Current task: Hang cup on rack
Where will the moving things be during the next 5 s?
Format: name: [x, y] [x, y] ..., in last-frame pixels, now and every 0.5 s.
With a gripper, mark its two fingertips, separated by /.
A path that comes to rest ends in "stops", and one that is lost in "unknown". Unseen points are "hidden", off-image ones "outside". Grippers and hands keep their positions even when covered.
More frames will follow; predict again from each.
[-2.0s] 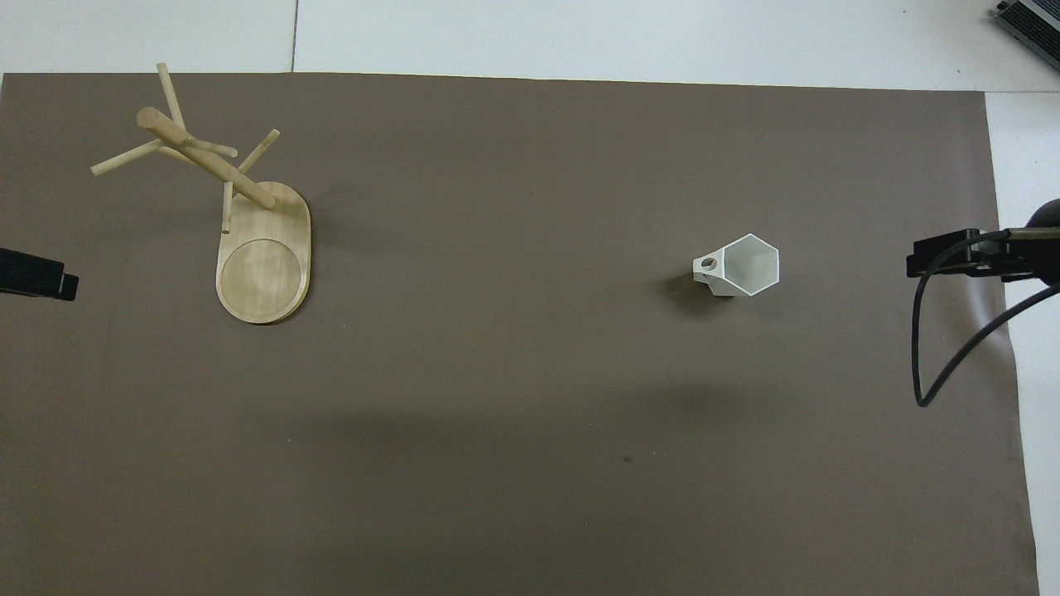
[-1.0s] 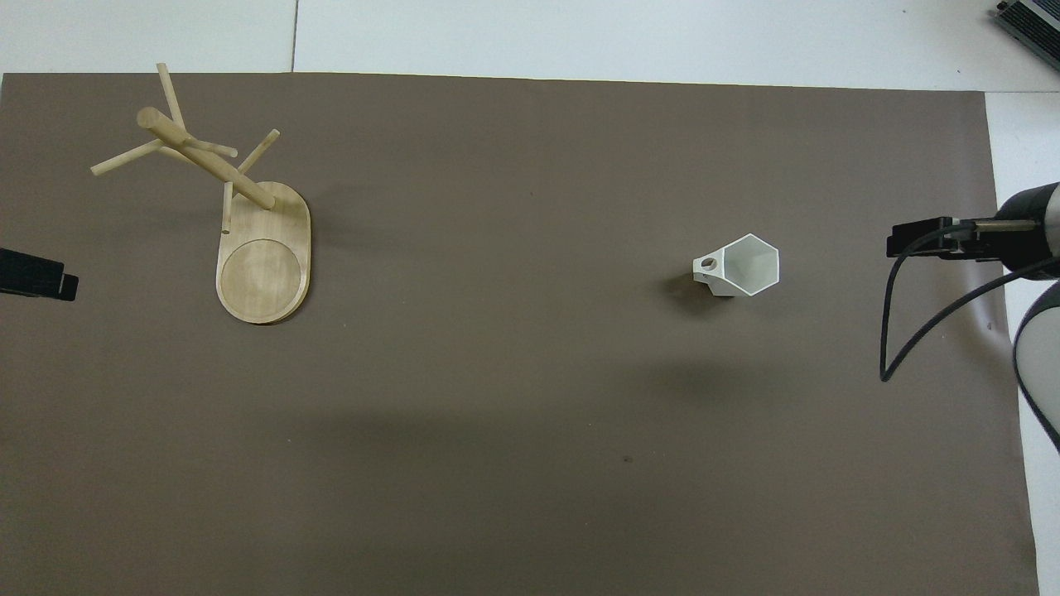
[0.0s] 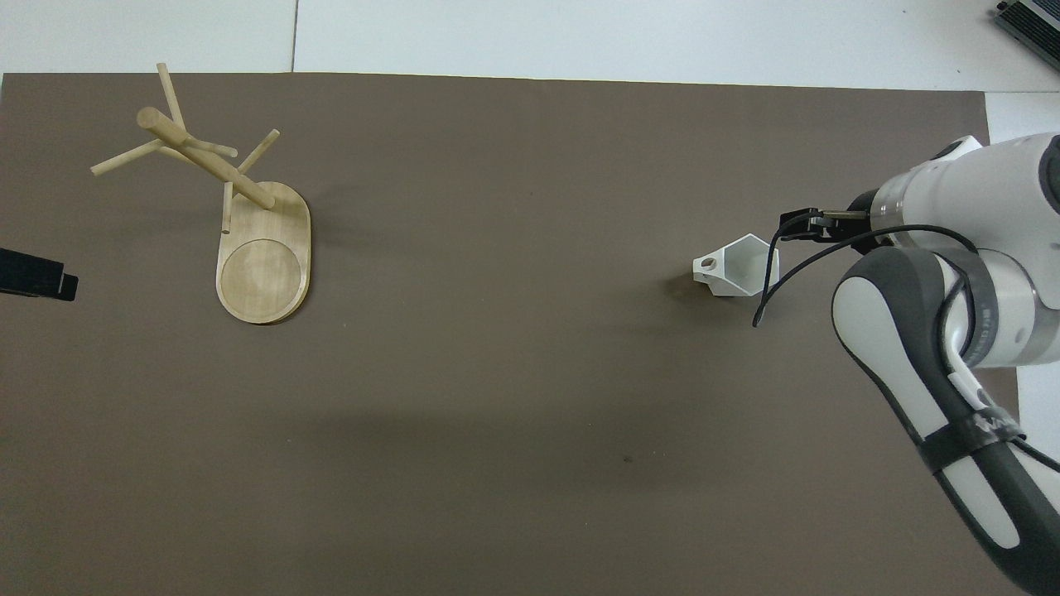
white hexagonal cup: [739, 267] [739, 267] [739, 267] [739, 267] [733, 260] [696, 250] [609, 223] [539, 212] [493, 234] [439, 268] [388, 301]
robot's left gripper: [61, 287]/outside [61, 287]/outside [61, 287]/outside [61, 287]/outside [61, 287]/outside [61, 287]/outside [42, 287]/outside [81, 278]/outside [147, 291]/[86, 231] [202, 280]/[157, 209] [233, 307]/[200, 227]
robot's right gripper: [848, 240]/[784, 232] [812, 253]/[752, 241] [800, 264]/[745, 250] [783, 264]/[754, 256] [768, 260]/[766, 259] [729, 254]/[727, 253] [641, 227]/[639, 226] [587, 206]/[585, 205] [547, 233]/[545, 233] [494, 259]/[491, 259] [434, 298]/[431, 297]

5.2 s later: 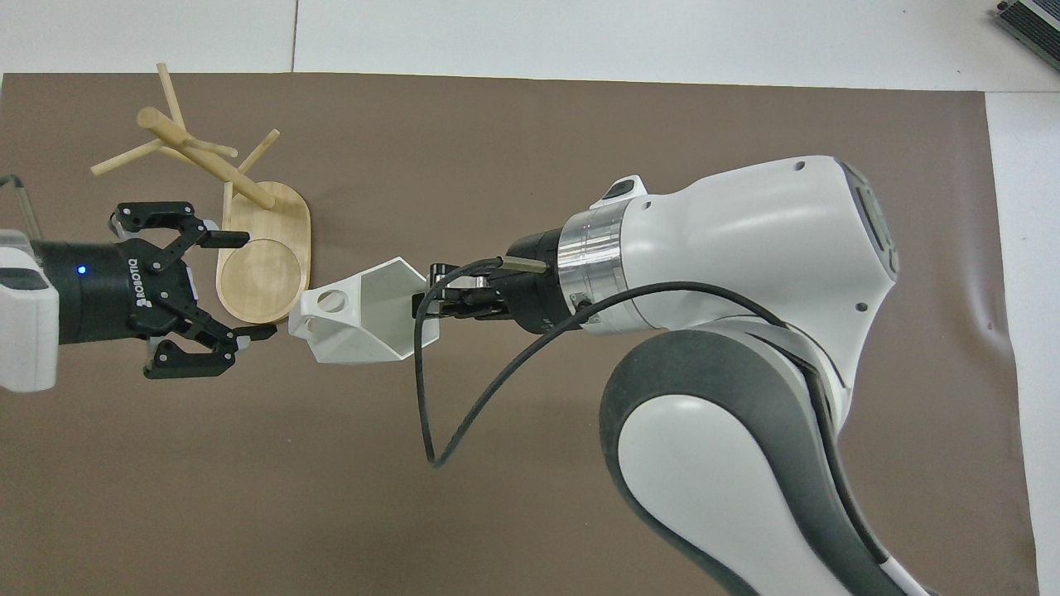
white hexagonal cup: [366, 315] [356, 319] [349, 316] [348, 313] [350, 311] [351, 314] [351, 312] [348, 305] [342, 301] [331, 275] [321, 258]
robot's left gripper: [260, 322]/[234, 238] [281, 360]/[263, 274] [300, 371]/[284, 284] [325, 379]/[308, 291] [331, 379]/[313, 291] [340, 367]/[326, 301] [341, 367]/[326, 302] [340, 361]/[323, 297] [339, 359]/[322, 295] [330, 336]/[307, 278] [325, 318]/[295, 266]
robot's right gripper: [421, 307]/[418, 306] [412, 315]/[409, 314] [406, 313]/[403, 312] [406, 312]/[403, 311] [407, 311]/[405, 310] [408, 311]/[405, 310] [408, 311]/[406, 310] [416, 310]/[399, 305] [451, 311]/[382, 284] [466, 300]/[397, 269] [552, 250]/[489, 220]

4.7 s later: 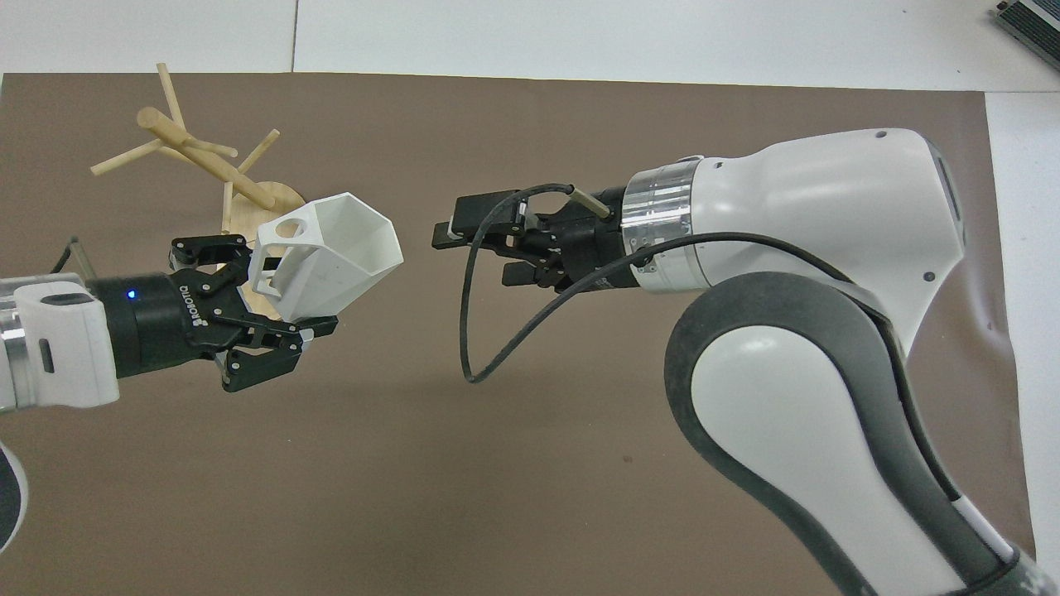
white hexagonal cup: [326, 257] [317, 258] [307, 258] [319, 252] [317, 216] [284, 172] [277, 164] [258, 159] [242, 158] stops
robot's left gripper: [329, 320]/[300, 267] [315, 316]/[282, 267] [317, 316]/[270, 286] [333, 309]/[285, 289] [341, 270]/[294, 255] [308, 223]/[261, 213] [302, 212]/[256, 206] [288, 202]/[243, 204] [280, 197]/[237, 209] [277, 195]/[236, 213] [283, 192]/[228, 215]
robot's right gripper: [500, 274]/[437, 239] [592, 235]/[526, 213] [690, 215]/[619, 211] [781, 212]/[705, 221] [868, 211]/[790, 215] [942, 215]/[863, 211] [965, 245]/[882, 241] [993, 263]/[903, 258] [1009, 278]/[915, 273] [1041, 284]/[945, 276] [1058, 281]/[962, 271]

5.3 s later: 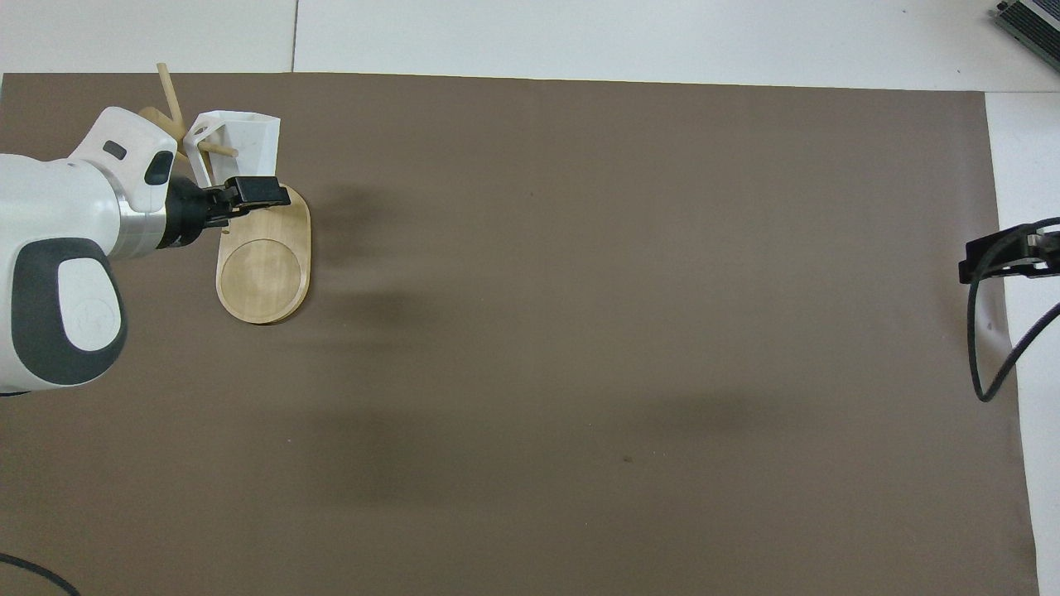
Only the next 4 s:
robot's left gripper: [282, 194]/[226, 215] [243, 245]/[172, 254] [169, 296]/[79, 297] [130, 278]/[30, 270] [127, 276]/[26, 265] [122, 288]/[22, 278] [118, 290]/[18, 280] [119, 289]/[20, 281] [96, 285]/outside

